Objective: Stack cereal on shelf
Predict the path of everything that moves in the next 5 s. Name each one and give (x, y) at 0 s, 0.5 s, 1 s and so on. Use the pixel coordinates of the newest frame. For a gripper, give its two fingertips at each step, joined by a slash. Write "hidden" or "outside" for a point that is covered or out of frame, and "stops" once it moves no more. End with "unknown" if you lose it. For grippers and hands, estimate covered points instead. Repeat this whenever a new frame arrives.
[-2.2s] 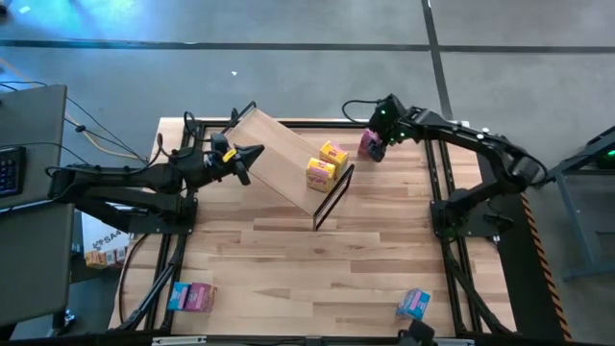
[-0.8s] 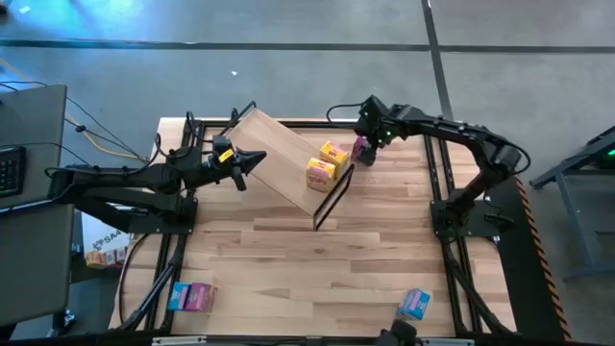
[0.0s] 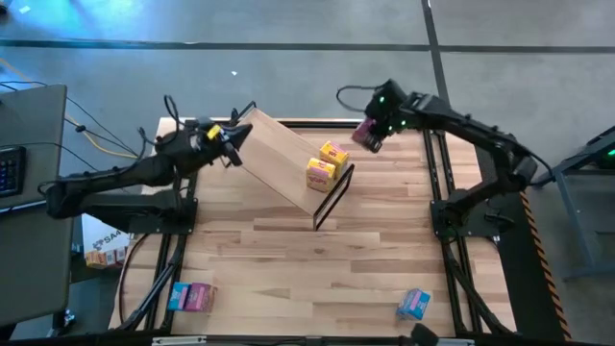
purple cereal box: (366, 134) (319, 101) (309, 125) (303, 141) stops
robot's left gripper: (252, 125)/(252, 125) (247, 116)/(249, 119) (250, 123)/(254, 128) (256, 128)/(260, 132) (262, 130)/(266, 134) (255, 119)/(259, 125) (246, 132)/(248, 137) (252, 153)/(251, 159) (257, 163)/(257, 169) (256, 214)/(256, 220) (203, 286)/(211, 298)
robot's right gripper: (368, 132)/(369, 130) (324, 103)/(328, 98) (307, 138)/(310, 133) (307, 144)/(311, 139) (303, 147)/(312, 136) (304, 147)/(313, 134) (331, 148)/(339, 134) (361, 183)/(370, 167) (375, 208)/(383, 198) (370, 210)/(378, 199) (370, 206)/(378, 194)

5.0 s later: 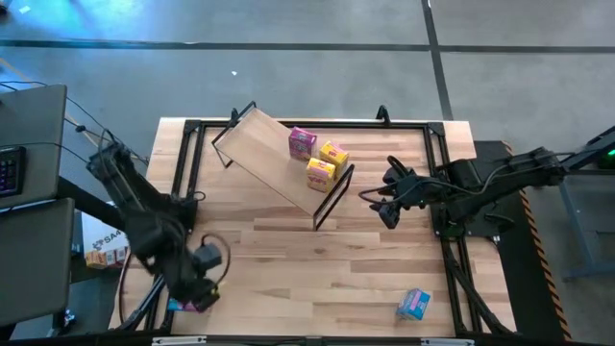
purple cereal box: (200, 297) (200, 297) hidden hidden hidden hidden hidden (232, 187) (266, 178) (282, 174) (282, 172)
robot's left gripper: (203, 286)/(211, 298) (190, 295)/(206, 302) (192, 288)/(207, 294) (192, 283)/(207, 289) (192, 289)/(208, 295) (197, 296)/(211, 301) (205, 293)/(212, 297) (222, 185)/(227, 189) (256, 171)/(255, 180) (274, 168)/(272, 175) (279, 164)/(275, 176)
robot's right gripper: (370, 206)/(378, 194) (369, 203)/(378, 191) (369, 202)/(378, 190) (369, 201)/(378, 189) (369, 199)/(378, 187) (369, 198)/(378, 186) (369, 198)/(378, 185) (369, 197)/(378, 185) (368, 190)/(379, 182) stops

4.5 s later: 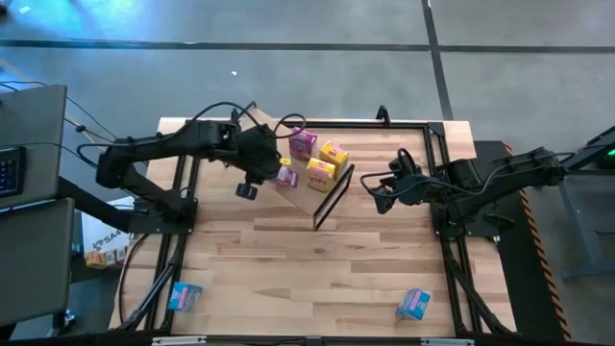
purple cereal box: (282, 174) (282, 172) (283, 170) (283, 169) (283, 168) (285, 168) (289, 167) (293, 165) stops
robot's left gripper: (274, 168)/(272, 175) (279, 164)/(275, 176) (282, 159)/(278, 174) (282, 141)/(280, 157) (254, 149)/(254, 150) (263, 173)/(263, 173) (277, 175)/(277, 175) (276, 166)/(276, 166) (278, 184)/(278, 184) (288, 180)/(288, 180) (287, 170)/(287, 170)

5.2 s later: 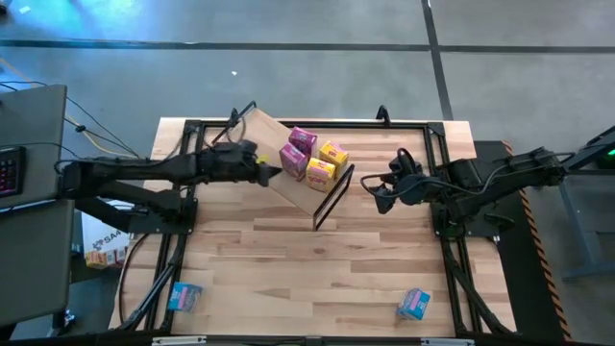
blue cereal box: (413, 305) (413, 305) (413, 305) (413, 305) (412, 305) (409, 303) (398, 297) (352, 265) (319, 249) (293, 253) (298, 254)
robot's left gripper: (282, 170)/(282, 170) (256, 160)/(256, 160) (260, 165)/(260, 165) (260, 166)/(260, 166) (260, 166)/(260, 166) (260, 165)/(260, 165) (261, 163)/(261, 163) (261, 163)/(261, 163) (260, 162)/(260, 162) (258, 164)/(258, 164) (242, 154)/(242, 154)
robot's right gripper: (368, 188)/(380, 179) (375, 236)/(387, 233) (412, 299)/(431, 299) (411, 304)/(431, 305) (412, 303)/(431, 303) (406, 302)/(425, 302) (406, 299)/(412, 298) (350, 267)/(354, 265) (323, 248)/(326, 243) (296, 256)/(299, 251) (299, 254)/(303, 249)

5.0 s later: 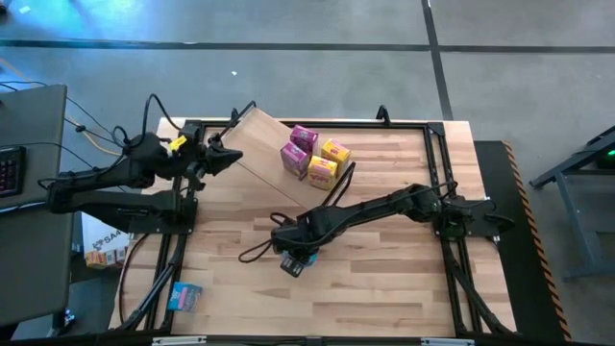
robot's left gripper: (242, 154)/(242, 154) (243, 154)/(243, 154) (243, 154)/(243, 154) (244, 155)/(244, 155) (246, 156)/(246, 156) (264, 172)/(262, 183) (261, 216)/(257, 234) (278, 235)/(275, 253) (284, 236)/(281, 252) (287, 242)/(283, 257) (288, 245)/(284, 258)
robot's right gripper: (299, 254)/(303, 249) (296, 256)/(303, 245) (294, 253)/(302, 239) (337, 269)/(341, 252) (376, 271)/(386, 261) (357, 224)/(365, 218) (351, 214)/(359, 206) (351, 214)/(359, 206) (352, 209)/(360, 202) stops

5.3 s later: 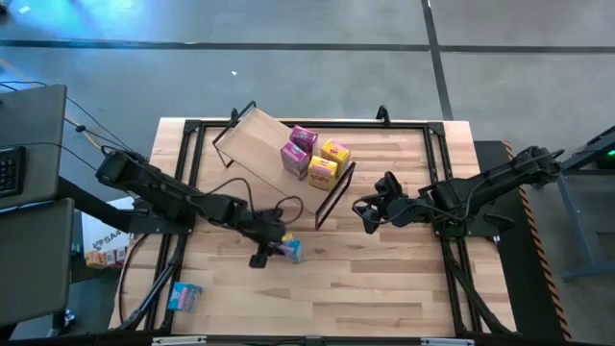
blue cereal box: (287, 250) (268, 198) (249, 146) (267, 128) (272, 130) stops
robot's left gripper: (288, 245)/(285, 255) (257, 214)/(255, 225) (244, 143)/(247, 153) (264, 124)/(266, 133) (270, 126)/(272, 134) (269, 125)/(271, 134) (269, 124)/(272, 135) (267, 120)/(270, 132) (260, 103)/(265, 116) (262, 129)/(263, 129) (264, 151)/(264, 151)

